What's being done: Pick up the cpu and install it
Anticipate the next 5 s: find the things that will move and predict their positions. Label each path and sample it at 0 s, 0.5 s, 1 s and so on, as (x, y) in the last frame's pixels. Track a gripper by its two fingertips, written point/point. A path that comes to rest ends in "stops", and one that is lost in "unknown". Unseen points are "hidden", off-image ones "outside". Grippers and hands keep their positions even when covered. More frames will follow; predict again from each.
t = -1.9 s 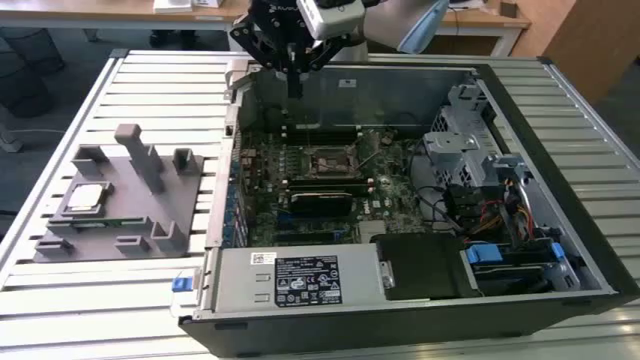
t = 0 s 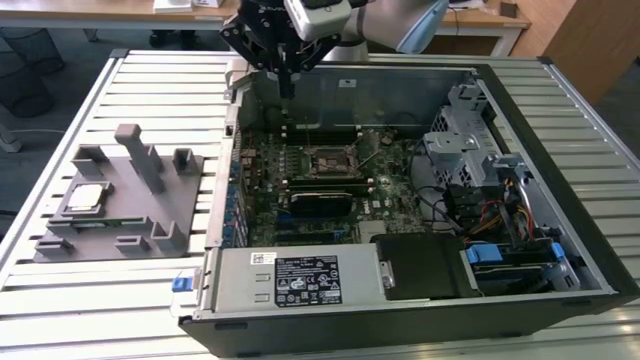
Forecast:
gripper: (286, 111)/(286, 111) (281, 111)/(281, 111) (276, 111)/(276, 111) (272, 111)/(271, 111) (267, 112)/(267, 112) (262, 112)/(261, 112) (255, 113)/(255, 113) (250, 113)/(249, 113) (245, 115)/(245, 115) (241, 116)/(240, 116) (238, 117)/(237, 117)

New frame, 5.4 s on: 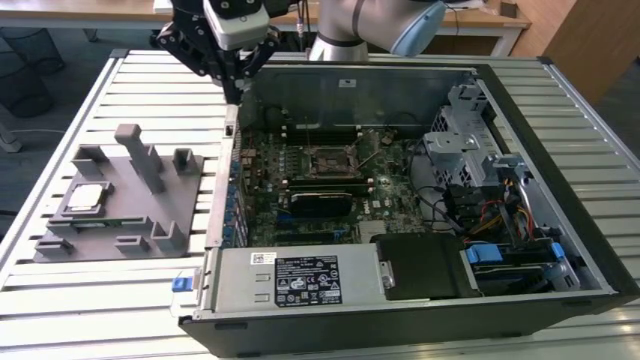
gripper: (236, 118)/(235, 118) (233, 118)/(233, 118) (230, 119)/(229, 119) (226, 120)/(226, 120) (223, 121)/(223, 121) (220, 122)/(219, 122) (217, 123)/(216, 123) (214, 124)/(213, 124) (210, 125)/(210, 125) (207, 126)/(207, 126) (204, 127)/(203, 127)

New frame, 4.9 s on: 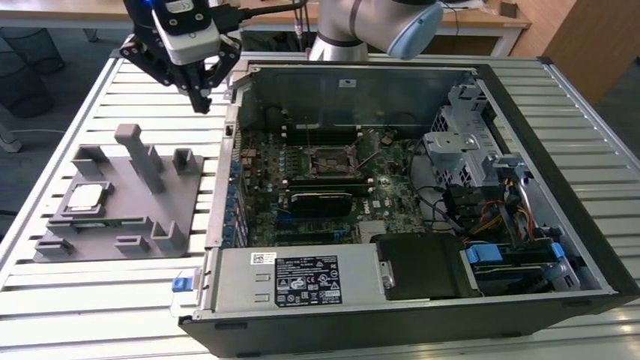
gripper: (205, 127)/(204, 127) (201, 127)/(201, 127) (198, 128)/(197, 128) (194, 129)/(194, 129) (190, 130)/(189, 130) (182, 131)/(182, 131) (178, 132)/(177, 132) (174, 133)/(173, 133) (170, 134)/(169, 134) (166, 135)/(166, 135) (162, 136)/(162, 136)

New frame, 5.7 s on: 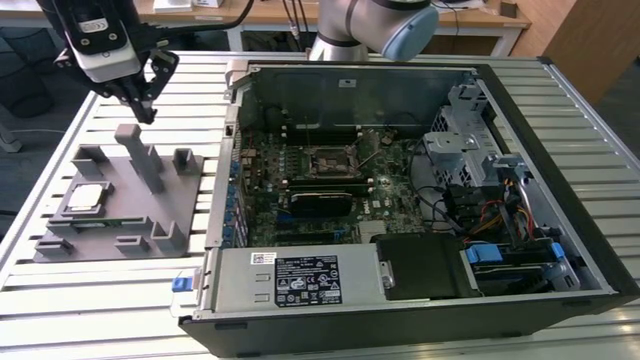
gripper: (151, 138)/(150, 138) (143, 139)/(142, 139) (137, 140)/(137, 140) (132, 141)/(131, 141) (126, 142)/(126, 142) (121, 143)/(121, 143) (116, 144)/(115, 144) (111, 145)/(110, 145) (106, 146)/(105, 146) (98, 147)/(97, 147) (88, 149)/(87, 149)

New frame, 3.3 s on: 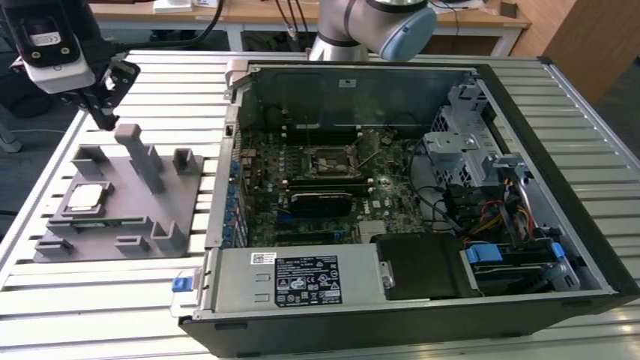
gripper: (113, 145)/(112, 145) (108, 146)/(107, 145) (101, 147)/(100, 147) (92, 148)/(91, 148) (82, 150)/(81, 150) (79, 153)/(79, 153) (77, 155)/(76, 155) (72, 157)/(72, 157) (68, 160)/(68, 160) (60, 163)/(59, 163) (52, 164)/(51, 164)

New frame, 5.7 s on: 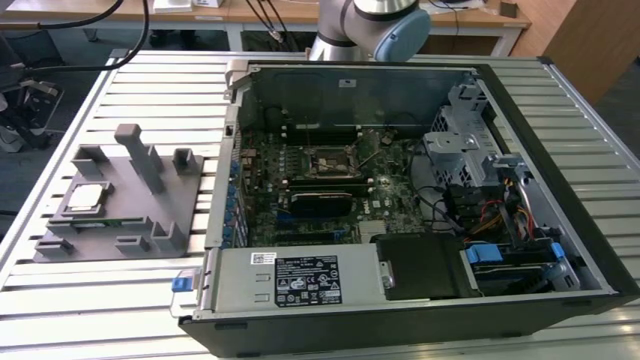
gripper: (48, 165)/(48, 165) (48, 165)/(48, 165) (49, 167)/(48, 167) (50, 169)/(50, 169) (52, 171)/(51, 171) (53, 173)/(53, 173) (55, 174)/(54, 174) (58, 177)/(54, 178) (67, 181)/(50, 181) (77, 184)/(44, 184) (83, 186)/(43, 186)

